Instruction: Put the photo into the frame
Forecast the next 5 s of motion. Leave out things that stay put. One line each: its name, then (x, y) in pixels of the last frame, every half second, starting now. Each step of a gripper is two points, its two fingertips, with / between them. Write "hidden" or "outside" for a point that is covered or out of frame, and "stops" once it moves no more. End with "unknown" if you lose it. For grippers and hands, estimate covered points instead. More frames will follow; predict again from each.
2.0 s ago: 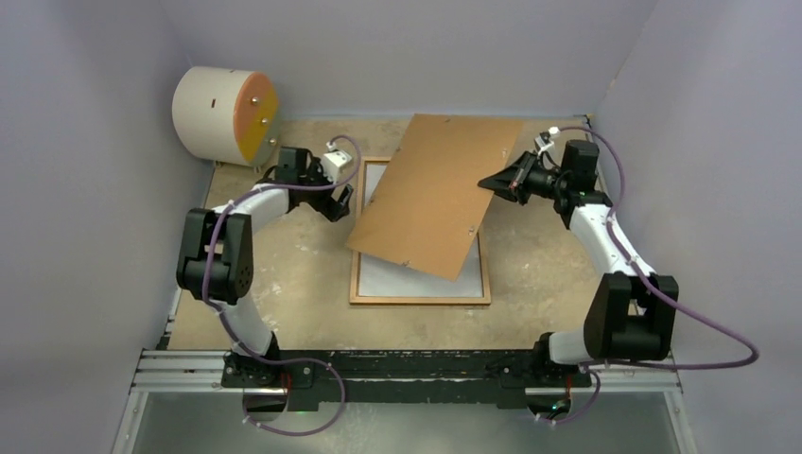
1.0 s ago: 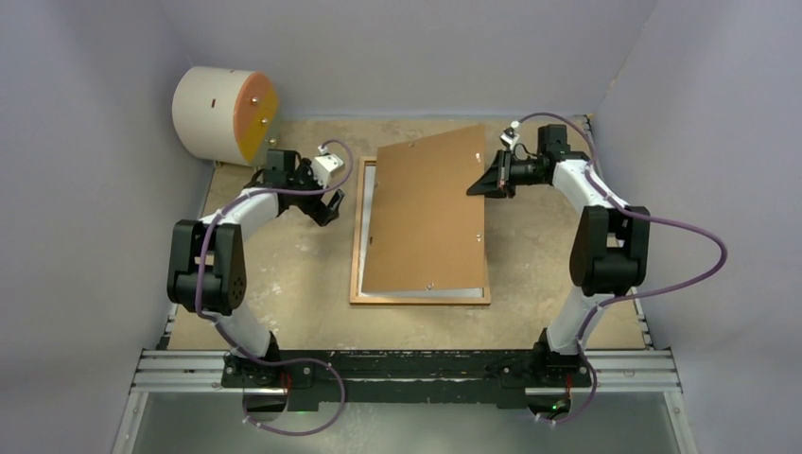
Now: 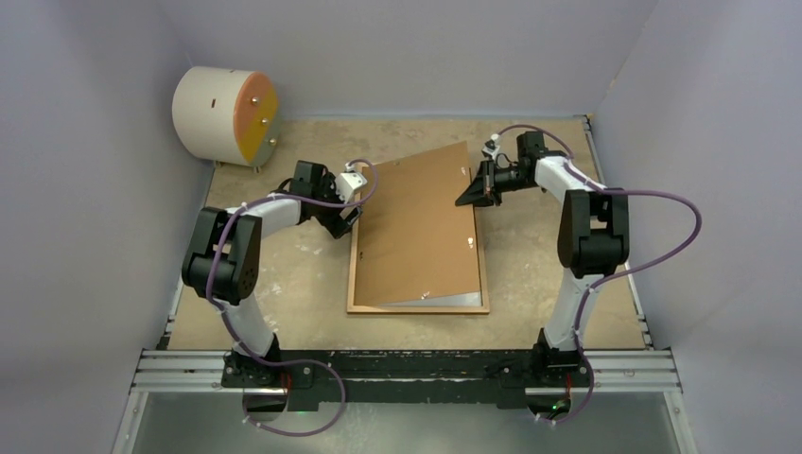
robot's left gripper: (333, 205)/(351, 229) (332, 205)/(351, 228) (332, 205)/(350, 228) (329, 204)/(347, 228) (334, 211)/(351, 234) (342, 223)/(354, 237) (347, 232)/(353, 239) (349, 235)/(353, 239) stops
robot's right gripper: (455, 204)/(455, 204) (450, 212)/(460, 221) (444, 215)/(469, 225) (459, 202)/(489, 210) (422, 265)/(444, 268) (379, 253)/(394, 255) (363, 257)/(371, 258) (358, 256)/(366, 256) (355, 255)/(363, 256) stops

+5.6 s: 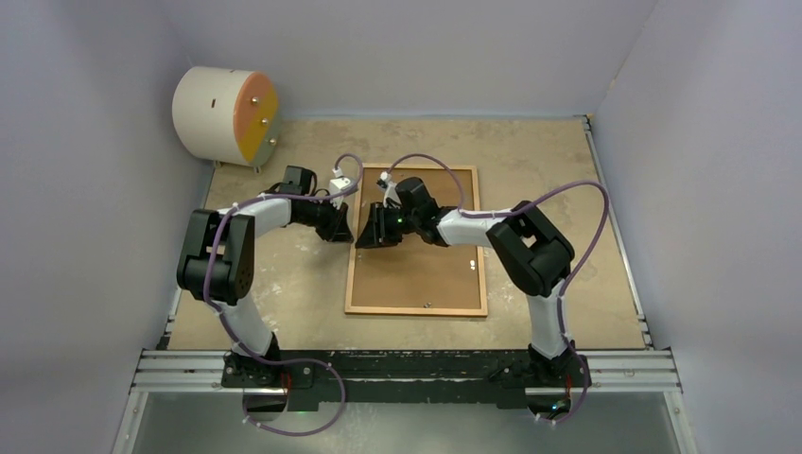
robot's left gripper: (352, 238)/(353, 239) (352, 238)/(353, 239) (352, 238)/(353, 239) (352, 238)/(353, 239) (352, 238)/(353, 239) (352, 232)/(353, 233) (354, 222)/(356, 222) stops
robot's right gripper: (356, 245)/(363, 246) (357, 252)/(363, 252) (353, 255)/(359, 255) (353, 255)/(358, 254) (351, 256)/(356, 256) (374, 217)/(384, 219) (365, 201)/(375, 202) (362, 200)/(370, 202) stops

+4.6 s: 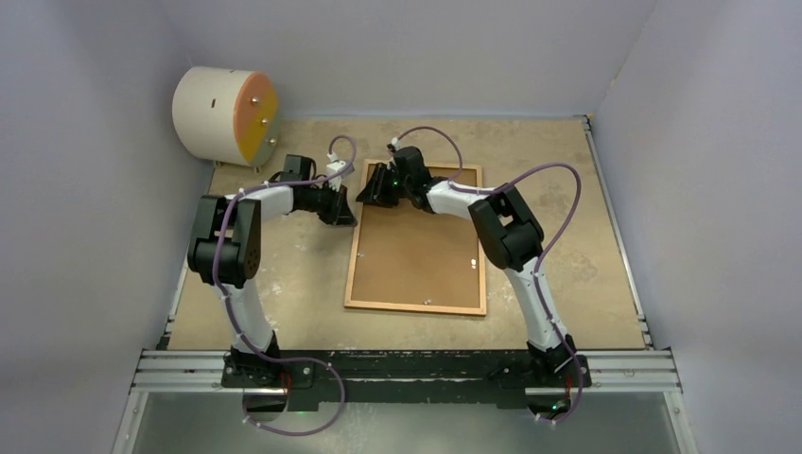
robot's left gripper: (355, 222)/(356, 223) (355, 222)/(356, 223) (355, 222)/(356, 223) (355, 222)/(356, 223) (355, 222)/(356, 223) (355, 222)/(356, 223) (354, 222)/(355, 223) (344, 238)/(345, 240) (357, 256)/(360, 261) (357, 243)/(362, 269) (307, 183)/(322, 200)
robot's right gripper: (358, 200)/(364, 202) (363, 201)/(370, 203) (363, 201)/(369, 203) (363, 199)/(369, 201) (362, 199)/(367, 201) (359, 199)/(364, 202) (382, 189)/(395, 197) (474, 178)/(496, 197) (439, 167)/(460, 181) (412, 165)/(437, 175) (475, 213)/(504, 229)

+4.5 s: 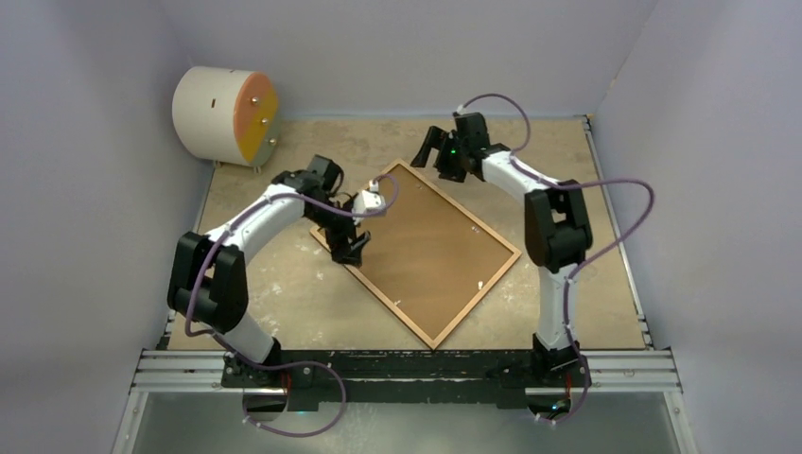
robot's left gripper: (356, 237)/(361, 264) (307, 185)/(322, 201) (310, 206)/(322, 220) (310, 235)/(318, 251) (318, 262)/(320, 279) (319, 247)/(323, 253) stops
robot's right gripper: (415, 164)/(441, 175) (477, 218)/(506, 234) (478, 274)/(504, 294) (474, 233)/(499, 253) (470, 199)/(493, 217) (397, 212)/(417, 219) (342, 249)/(356, 251) (329, 260)/(341, 262) (325, 261)/(335, 262) stops

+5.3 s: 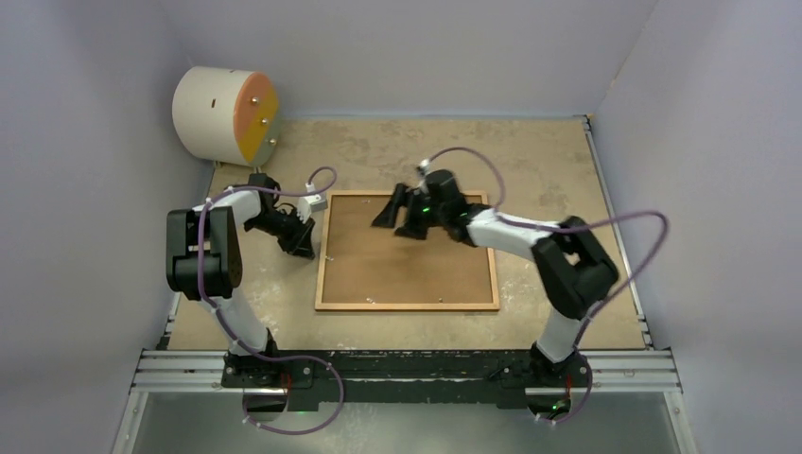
robot's left gripper: (313, 254)/(315, 256) (316, 265)/(317, 268) (330, 276)/(331, 283) (329, 250)/(331, 275) (301, 191)/(314, 208) (304, 198)/(316, 215) (331, 245)/(335, 264) (333, 260)/(335, 273) (338, 264)/(340, 270) stops
robot's right gripper: (374, 223)/(394, 231) (477, 209)/(499, 227) (452, 180)/(473, 194) (454, 154)/(480, 169) (471, 226)/(496, 244) (460, 239)/(481, 258) (462, 196)/(485, 215) (412, 221)/(433, 230) (359, 262)/(376, 268) (345, 266)/(358, 270) (339, 269)/(351, 273)

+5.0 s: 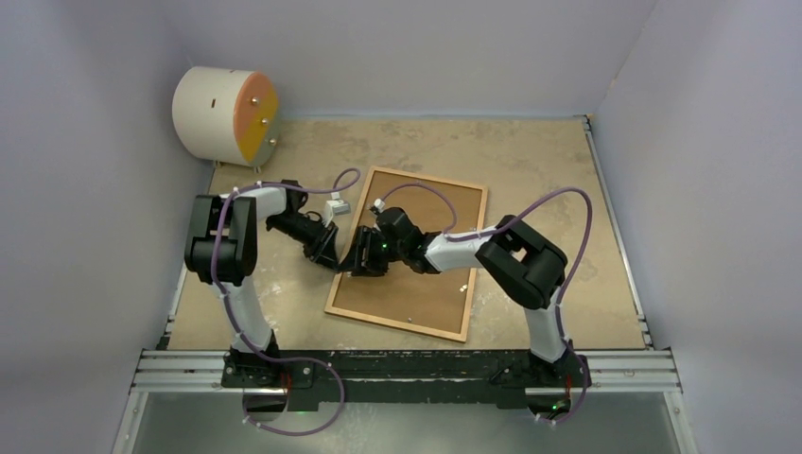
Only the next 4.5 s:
robot's left gripper: (339, 267)/(340, 270) (339, 268)/(340, 270) (339, 268)/(340, 270) (339, 268)/(340, 270) (337, 240)/(342, 248) (347, 221)/(351, 225) (349, 225)/(352, 228) stops
robot's right gripper: (339, 269)/(351, 273) (337, 269)/(349, 273) (337, 268)/(347, 272) (338, 267)/(348, 271) (365, 226)/(378, 233) (366, 206)/(378, 212) (360, 202)/(371, 208) (358, 201)/(367, 208) (356, 199)/(365, 206) (362, 194)/(377, 204)

